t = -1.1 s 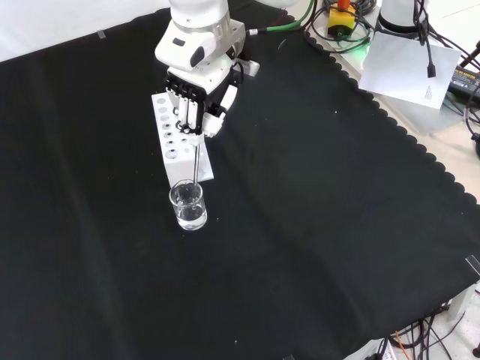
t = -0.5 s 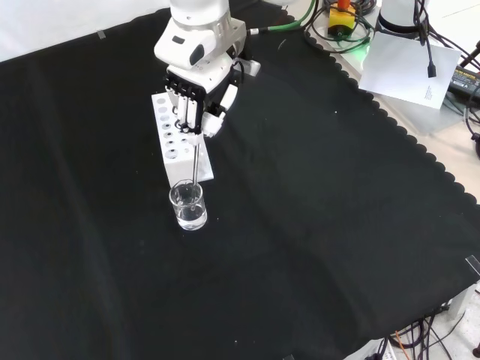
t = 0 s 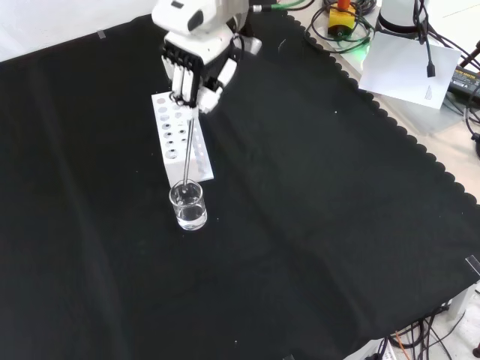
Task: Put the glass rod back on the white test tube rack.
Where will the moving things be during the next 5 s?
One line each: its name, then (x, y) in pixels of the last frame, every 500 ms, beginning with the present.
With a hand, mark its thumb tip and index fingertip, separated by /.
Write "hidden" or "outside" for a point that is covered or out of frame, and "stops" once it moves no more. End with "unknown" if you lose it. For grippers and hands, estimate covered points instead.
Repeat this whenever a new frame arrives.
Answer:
glass rod: (189, 148) (181, 121) (170, 88) (167, 77) (167, 71) (166, 66) (166, 68) (165, 71) (164, 74) (164, 77) (165, 88)
white robot hand: (202, 107)/(191, 115) (195, 81)/(183, 87) (183, 47)/(171, 51) (179, 37)/(167, 41) (177, 34)/(165, 38) (175, 31)/(163, 34) (174, 33)/(162, 37) (173, 38)/(161, 42) (171, 41)/(159, 45) (170, 45)/(159, 49) (172, 59)/(161, 63)

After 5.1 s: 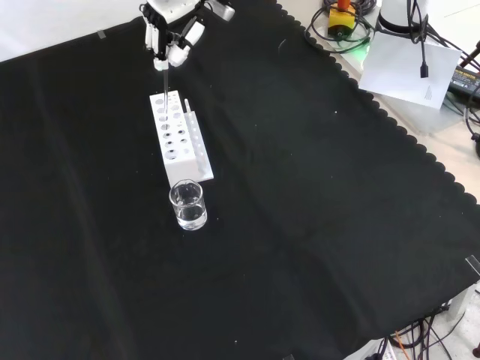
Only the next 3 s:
glass rod: (166, 90) (166, 92) (165, 96) (164, 101) stops
white robot hand: (173, 61)/(162, 66) (172, 64)/(161, 69) (169, 69)/(159, 73) (167, 75)/(157, 81) (169, 75)/(152, 80) (173, 68)/(147, 72) (173, 53)/(145, 55)

